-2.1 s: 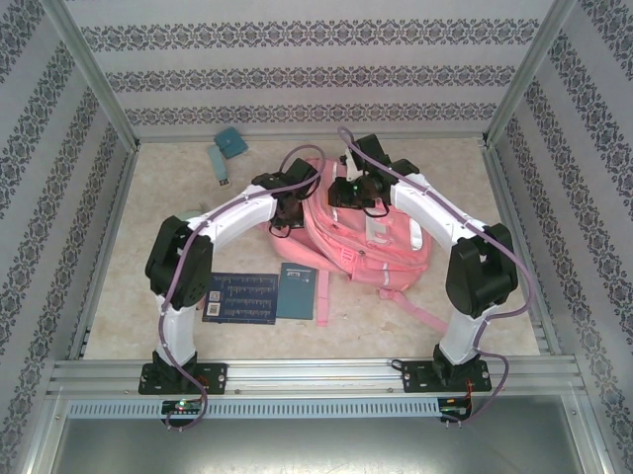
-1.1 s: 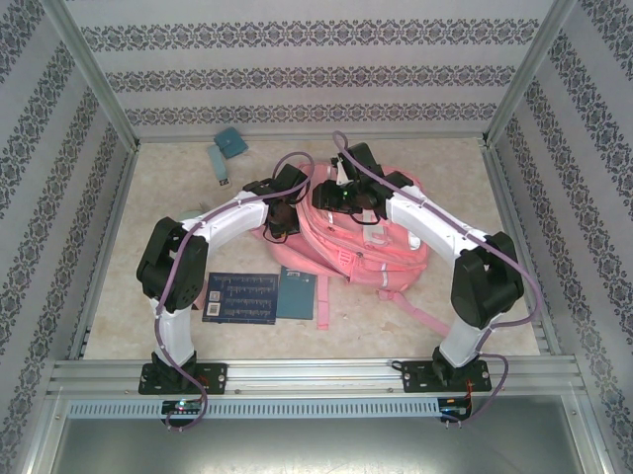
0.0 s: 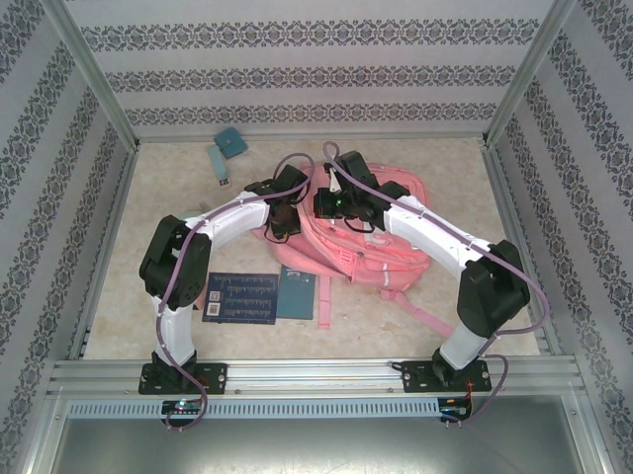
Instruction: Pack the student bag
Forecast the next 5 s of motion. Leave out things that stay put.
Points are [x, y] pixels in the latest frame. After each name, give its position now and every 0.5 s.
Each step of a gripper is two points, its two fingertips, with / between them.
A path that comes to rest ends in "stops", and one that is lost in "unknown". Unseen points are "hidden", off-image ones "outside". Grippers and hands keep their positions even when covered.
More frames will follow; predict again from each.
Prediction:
pink backpack: [354, 227] [361, 219] [373, 216] [388, 214] stops
navy blue book: [240, 298] [240, 298] [240, 298] [240, 298] [240, 298] [248, 281] [271, 233] stops
pink pencil sharpener: [191, 290] [191, 290] [191, 290] [191, 290] [191, 290] [180, 298] stops
robot's left gripper: [291, 233]/[315, 227] [298, 217]/[318, 204] [281, 189]/[295, 170] [250, 222]/[268, 203] [230, 279]/[239, 269] [250, 263]/[254, 259] [280, 220]/[285, 216] [260, 232]/[275, 224] [254, 245]/[269, 236] [251, 243]/[266, 234] [251, 250]/[265, 241]
robot's right gripper: [318, 205]/[319, 205] [353, 183]/[354, 183] [358, 188]/[359, 188] [354, 196]/[364, 194] [314, 209]/[328, 204] [316, 206]/[331, 201] [314, 208]/[329, 204] [300, 225]/[313, 223] [289, 231]/[301, 228] [290, 237]/[301, 235] [291, 237]/[300, 235]

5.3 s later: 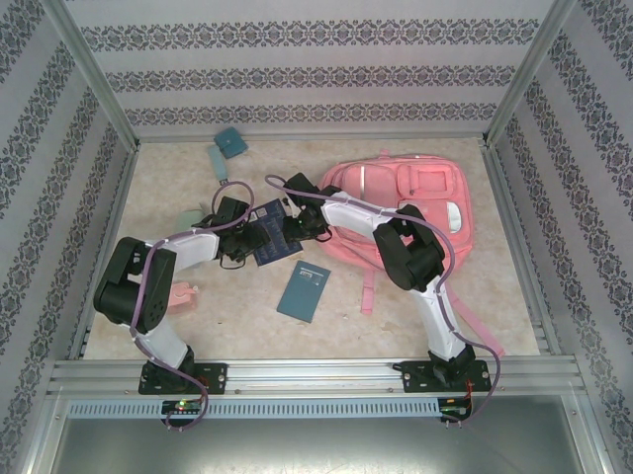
pink backpack: [391, 214] [391, 214] [391, 214] [391, 214] [387, 212] [385, 207] [386, 202] [390, 198] stops
navy blue book: [271, 232] [262, 229] [262, 224] [263, 221] [273, 209] [316, 198] hidden hidden hidden hidden hidden
robot's left gripper: [252, 250]/[266, 241] [262, 241]/[269, 236] [264, 237]/[266, 235] [264, 234]/[266, 233] [269, 224]/[271, 223] [311, 208]/[313, 206] [372, 212]/[374, 211] [395, 221]/[402, 218] [377, 226]/[387, 223] [394, 219]/[403, 217] [345, 222]/[366, 218]
robot's right gripper: [289, 239]/[297, 237] [279, 245]/[287, 243] [297, 210]/[312, 207] [337, 209]/[352, 207] [348, 201]/[349, 201] [369, 171]/[370, 171] [374, 166]/[375, 166] [382, 162]/[383, 162] [382, 161]/[383, 161] [385, 157]/[386, 157] [375, 166]/[376, 166]

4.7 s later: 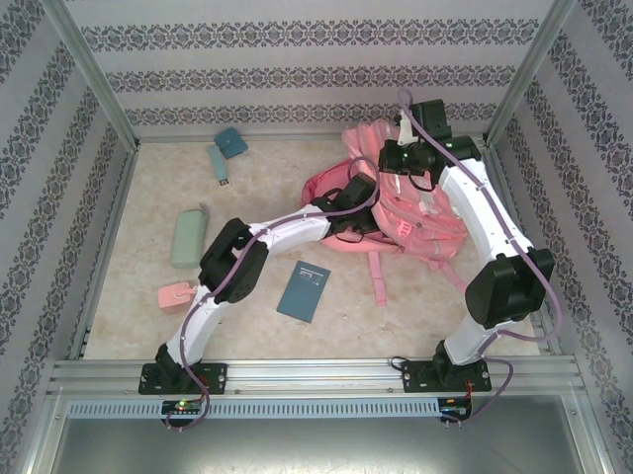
pink backpack: [391, 196] [387, 198] [383, 206] stops
teal notebook: [304, 291] [304, 291] [304, 291] [304, 291] [291, 280] [277, 259] [282, 252] [281, 253] [279, 256] stops
robot's left gripper: [381, 224]/[396, 221] [315, 220]/[341, 215] [248, 238]/[280, 227] [222, 235]/[254, 220] [216, 233]/[247, 219] [219, 251]/[248, 235] [237, 280]/[258, 260] [254, 278]/[272, 261] stops
robot's right gripper: [382, 161]/[383, 161] [373, 167]/[374, 167] [339, 195]/[352, 193] [309, 275]/[317, 271] [294, 287]/[300, 284] [275, 254]/[284, 252] [289, 232]/[300, 231] [289, 231]/[301, 227] [284, 242]/[294, 239] [282, 246]/[292, 244] [282, 245]/[292, 244]

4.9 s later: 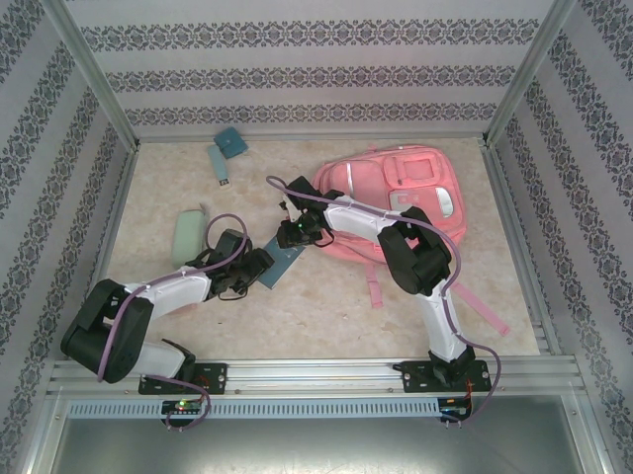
teal notebook: [277, 260] [282, 256] [285, 256] [271, 267] [268, 269] [266, 270] [263, 270] [260, 260] [258, 250] stops
robot's left gripper: [255, 278]/[270, 263] [260, 272]/[273, 260] [266, 257]/[279, 245] [229, 260]/[247, 245] [232, 275]/[249, 259] [240, 289]/[257, 274] [242, 287]/[255, 275] [257, 263]/[266, 253] [259, 258]/[262, 255] stops
robot's right gripper: [282, 245]/[292, 244] [283, 245]/[293, 244] [284, 247]/[294, 246] [269, 259]/[279, 258] [284, 248]/[295, 246] [283, 255]/[293, 253] [282, 258]/[288, 257] [282, 253]/[289, 252] [287, 246]/[296, 245] [328, 196]/[342, 194] [331, 204]/[346, 201]

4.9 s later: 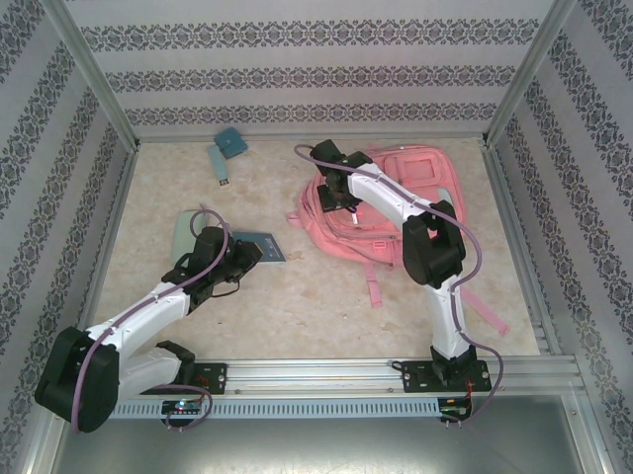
pink backpack: [383, 205] [383, 205] [381, 202] [380, 199] [379, 197] [380, 197] [379, 197] [375, 201] [368, 205] stops
teal notebook: [256, 247] [257, 245] hidden hidden hidden hidden [375, 223] [374, 224] hidden hidden hidden
robot's left gripper: [257, 255]/[260, 252] [258, 252]/[261, 249] [281, 215]/[284, 213] [346, 197]/[349, 195] [383, 211]/[386, 209] [368, 223]/[387, 216] [352, 221]/[376, 216] [284, 212]/[311, 203] [196, 224]/[226, 209] [176, 242]/[208, 231] [168, 241]/[201, 233]
robot's right gripper: [332, 205]/[346, 202] [338, 204]/[339, 204] [355, 174]/[356, 174] [372, 161]/[373, 161] [374, 159]/[375, 159] [376, 159]/[377, 159] [374, 160]/[375, 160] [355, 176]/[356, 176] [338, 187]/[339, 187] [335, 187]/[336, 187] [333, 189]/[334, 189]

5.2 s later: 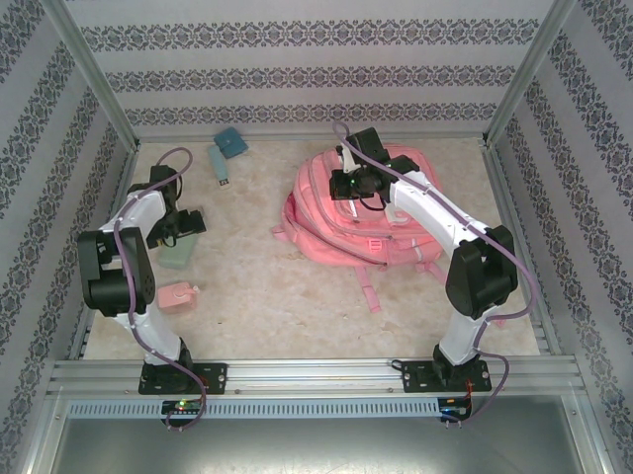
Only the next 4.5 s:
pale green pencil case: [181, 240] [192, 241] [194, 240] [240, 222] [286, 205] [321, 200] [334, 207] [336, 210] [328, 215] [323, 218]
robot's left gripper: [163, 243]/[197, 233] [178, 250]/[208, 235] [181, 257]/[210, 245] [193, 246]/[214, 239] [271, 221]/[291, 215] [320, 212]/[339, 206] [327, 225]/[356, 218] [312, 216]/[343, 209] [244, 219]/[277, 207] [184, 265]/[210, 244]
robot's right gripper: [333, 190]/[334, 190] [332, 191]/[332, 191] [330, 193]/[331, 193] [336, 188]/[336, 188] [364, 161]/[365, 162] [366, 161]/[367, 161] [366, 162]/[367, 162] [365, 163]/[365, 164] [342, 176]/[343, 176] [332, 180]/[332, 180]

